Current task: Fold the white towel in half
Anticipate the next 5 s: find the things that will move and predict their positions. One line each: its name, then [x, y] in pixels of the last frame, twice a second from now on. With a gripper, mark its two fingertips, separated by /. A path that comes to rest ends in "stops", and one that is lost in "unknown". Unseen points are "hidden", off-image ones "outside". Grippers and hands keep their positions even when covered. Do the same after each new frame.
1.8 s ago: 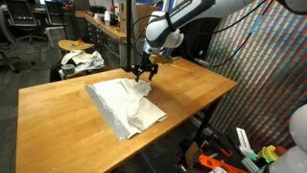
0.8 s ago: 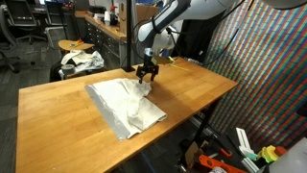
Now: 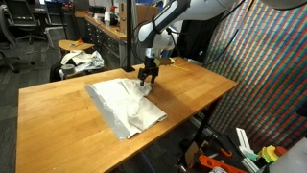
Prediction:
gripper: [152, 83]/[143, 86] [151, 86]/[144, 88] [147, 88]/[146, 88] [144, 84]/[142, 85] [135, 74]/[133, 74] [124, 75]/[122, 76] [114, 81]/[112, 82] [101, 85]/[98, 86] [85, 85]/[81, 85] [78, 83]/[75, 84] [73, 79]/[70, 79]

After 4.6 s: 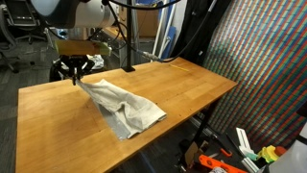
gripper: [78, 83]/[75, 84] [71, 76]/[68, 76] [79, 65]/[77, 64] [90, 73]/[88, 73] [86, 87]/[83, 87] [83, 102]/[80, 102] [88, 95]/[75, 98] [97, 70]/[77, 74] [105, 78]/[88, 83] [110, 79]/[95, 83] [111, 81]/[96, 84]

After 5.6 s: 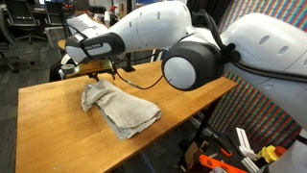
gripper: [114, 79]/[100, 81] [121, 80]/[107, 84] [124, 79]/[111, 82] [127, 79]/[113, 81] [127, 79]/[114, 81] [133, 78]/[120, 78] [134, 77]/[121, 77] [130, 73]/[117, 73] [125, 60]/[111, 57] [123, 58]/[108, 56] [125, 56]/[109, 55]

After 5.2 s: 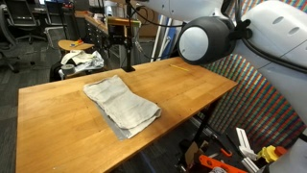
gripper: [127, 57]/[111, 58] [126, 55]/[111, 57] [127, 54]/[113, 56] [119, 54]/[104, 54] [115, 52]/[100, 53] [125, 50]/[112, 52] [134, 51]/[122, 55] [136, 47]/[123, 51] stops

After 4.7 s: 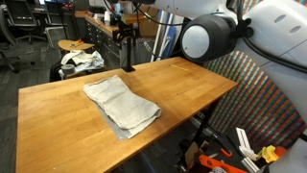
gripper: [135, 46]/[122, 50] [135, 46]/[122, 50] [134, 47]/[121, 51] [123, 51]/[109, 55] [114, 64]/[99, 69] [113, 76]/[97, 80] [118, 79]/[103, 82] [119, 81]/[103, 82] [112, 85]/[97, 86] [114, 84]/[100, 87] [115, 83]/[102, 86]

